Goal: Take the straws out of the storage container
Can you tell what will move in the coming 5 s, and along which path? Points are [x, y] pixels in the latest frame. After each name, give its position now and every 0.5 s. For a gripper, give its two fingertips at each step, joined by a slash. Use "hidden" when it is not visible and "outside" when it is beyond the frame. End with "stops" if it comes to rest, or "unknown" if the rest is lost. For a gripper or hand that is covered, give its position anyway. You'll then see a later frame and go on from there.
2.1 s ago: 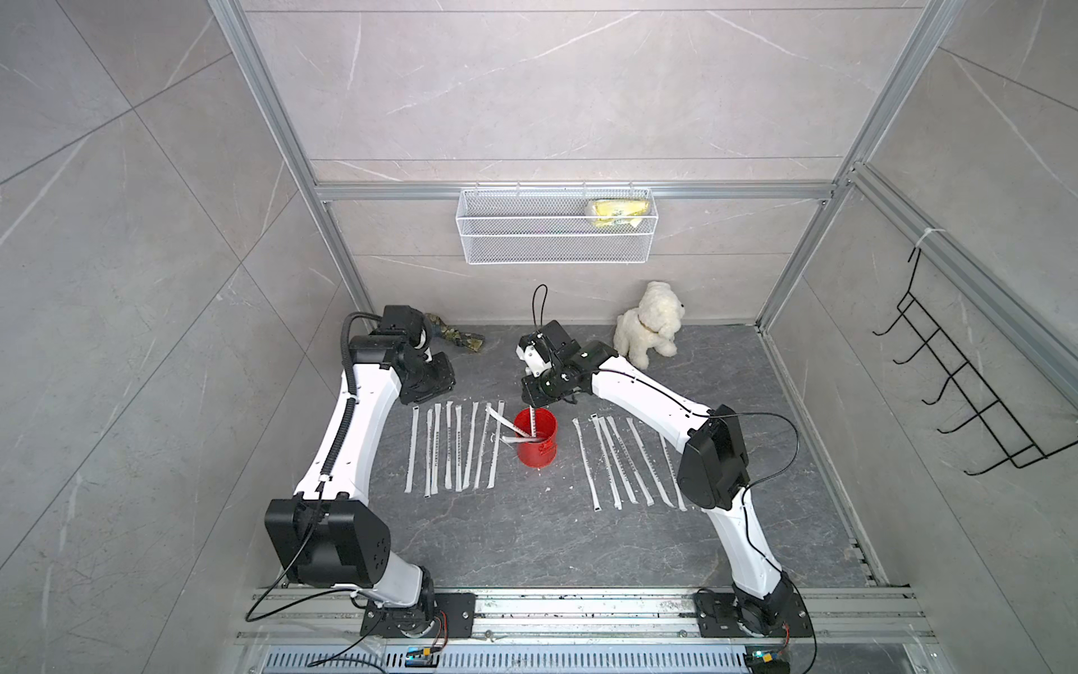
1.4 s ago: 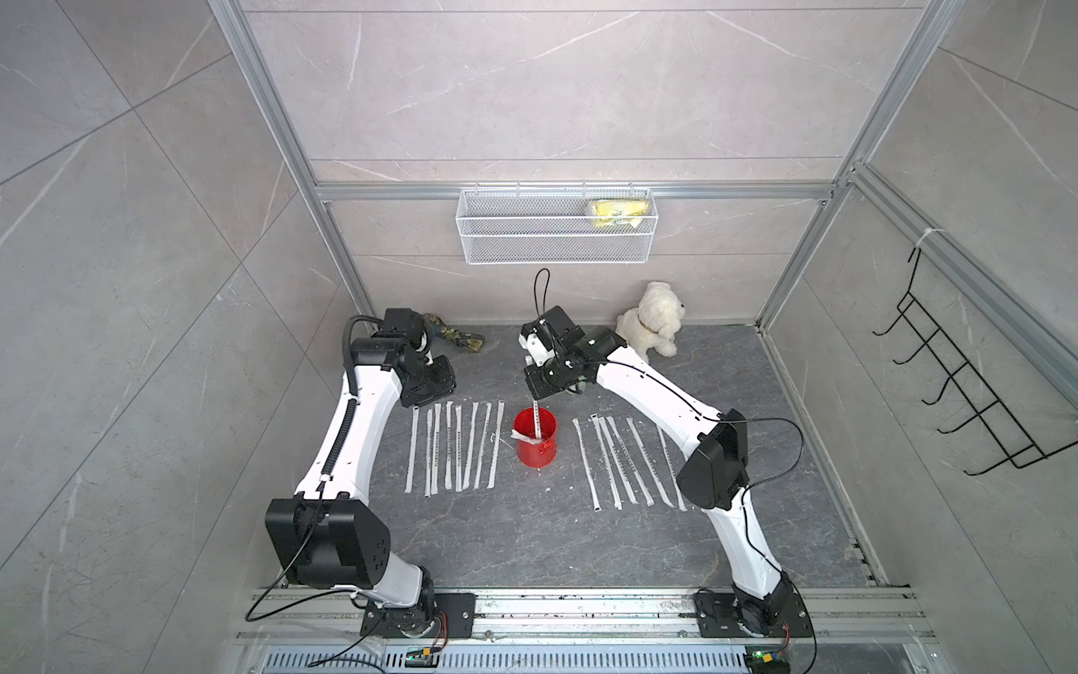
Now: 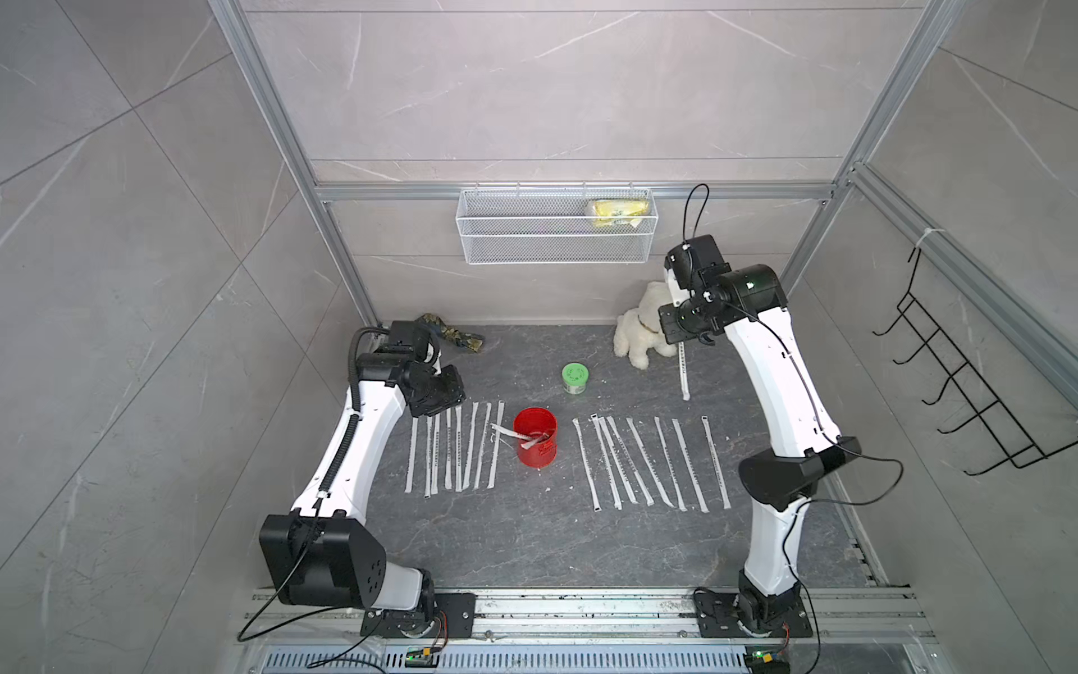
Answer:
white paper-wrapped straw: [684, 369] [724, 441] [737, 445] [746, 452] [745, 461] [738, 467] stops
robot's left gripper: [454, 401]/[465, 396] [470, 403]/[481, 399] [474, 401]/[484, 398] [476, 404]/[486, 400] [477, 404]/[488, 401] [479, 405]/[489, 401] [479, 414]/[492, 410] [450, 449]/[475, 440] [470, 457]/[492, 447] [493, 448]/[516, 441] [514, 426]/[517, 425]
robot's right gripper: [677, 326]/[678, 326] [724, 403]/[725, 402] [733, 407]/[735, 407] [743, 412]/[746, 412] [740, 431]/[745, 431] [733, 438]/[747, 438] [726, 418]/[743, 420] [690, 414]/[707, 413] [685, 416]/[703, 415] stops

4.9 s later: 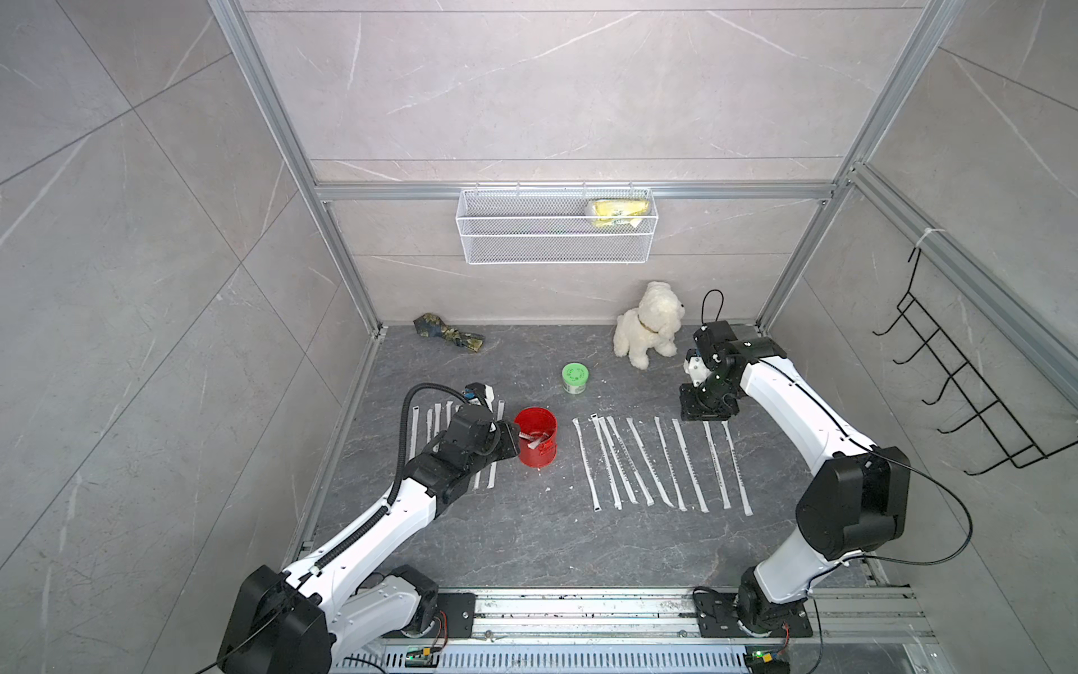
white paper-wrapped straw: [515, 435] [533, 414] [524, 403] [514, 392] [507, 384] hidden hidden hidden hidden hidden [381, 447]
white paper-wrapped straw: [536, 441] [547, 413] [549, 418] [550, 426] stops
robot's left gripper: [511, 429]/[518, 427] [524, 397]/[525, 397] [529, 396]/[529, 396] [521, 381]/[521, 381] [472, 342]/[472, 342] [397, 340]/[397, 340] [375, 377]/[375, 377] [372, 413]/[372, 413] [371, 419]/[375, 419] [368, 420]/[380, 420] [463, 376]/[497, 376]
robot's right gripper: [682, 418]/[700, 418] [680, 420]/[697, 420] [679, 423]/[697, 423] [675, 425]/[692, 425] [669, 424]/[685, 424] [657, 427]/[673, 426] [642, 425]/[658, 424] stops

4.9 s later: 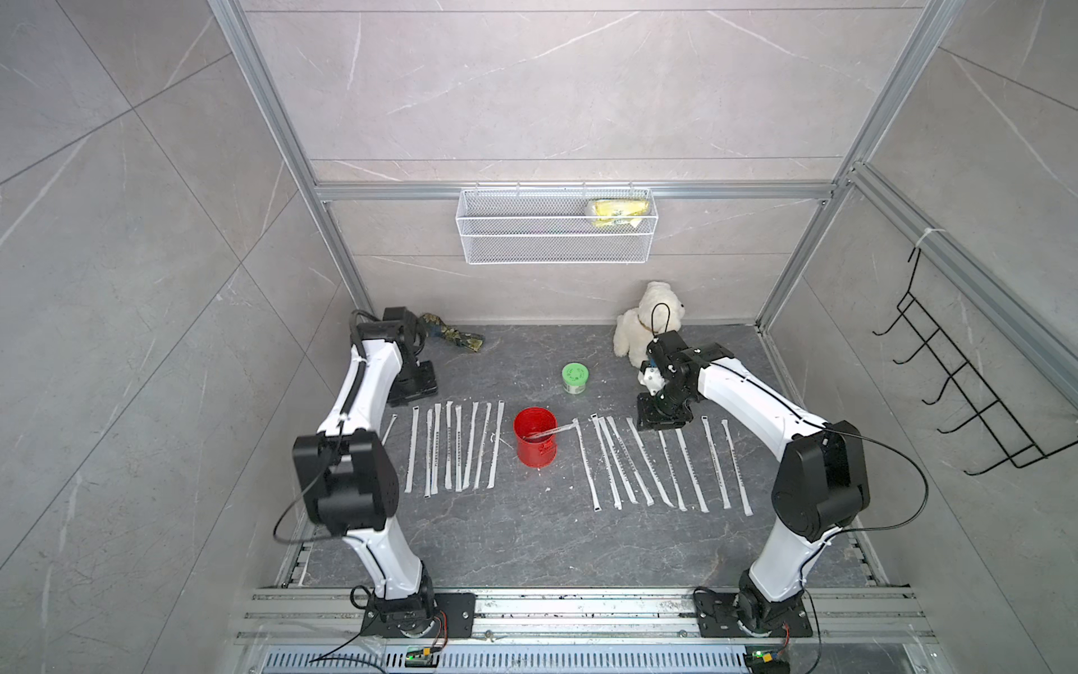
white paper-wrapped straw: [551, 431] [551, 431] [551, 431] [551, 431] [551, 431] [552, 426] [544, 420] hidden hidden [408, 436] [401, 445]
robot's left gripper: [409, 404]/[431, 398] [498, 414]/[531, 421] [526, 440]/[554, 455] [544, 426]/[565, 439] [552, 419]/[562, 426] [561, 413]/[565, 417] [558, 403]/[559, 403] [545, 356]/[545, 356] [463, 327]/[463, 327] [419, 389]/[419, 389] [404, 406]/[404, 406]

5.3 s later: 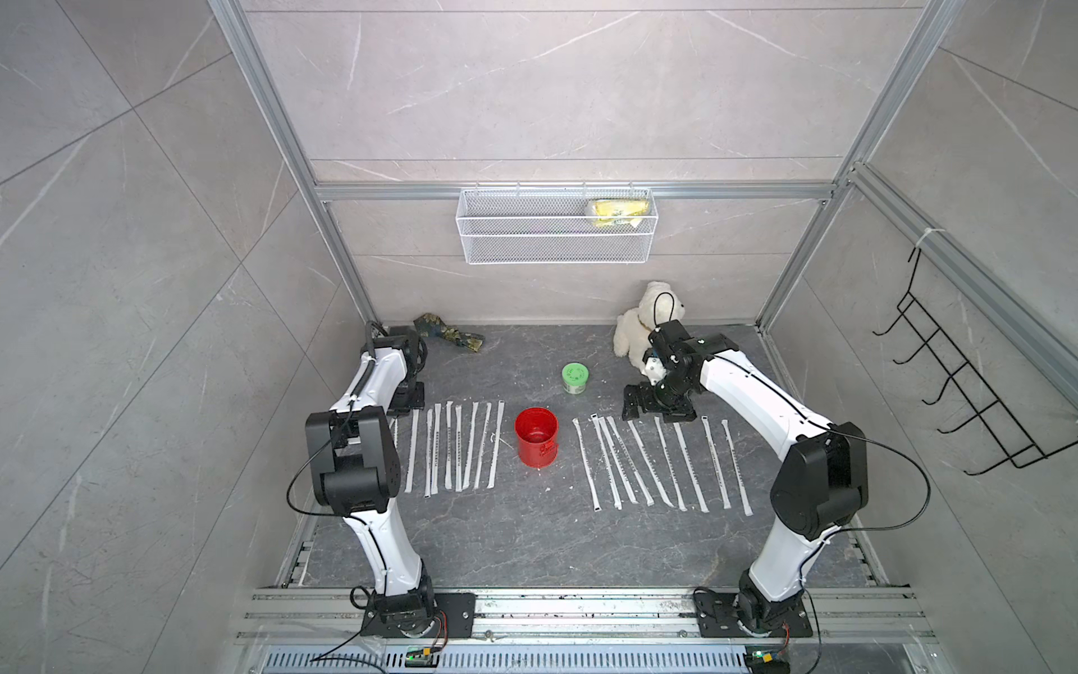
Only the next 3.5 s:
robot's left gripper: [397, 416]/[397, 416] [396, 426]/[397, 426] [391, 427]/[403, 426] [380, 422]/[422, 416] [394, 439]/[436, 431] [399, 436]/[439, 428] [406, 427]/[445, 421] [409, 427]/[448, 421]
robot's right gripper: [624, 418]/[664, 421] [622, 421]/[661, 423] [621, 420]/[661, 422] [626, 415]/[666, 416] [655, 412]/[697, 408] [677, 420]/[719, 419] stops

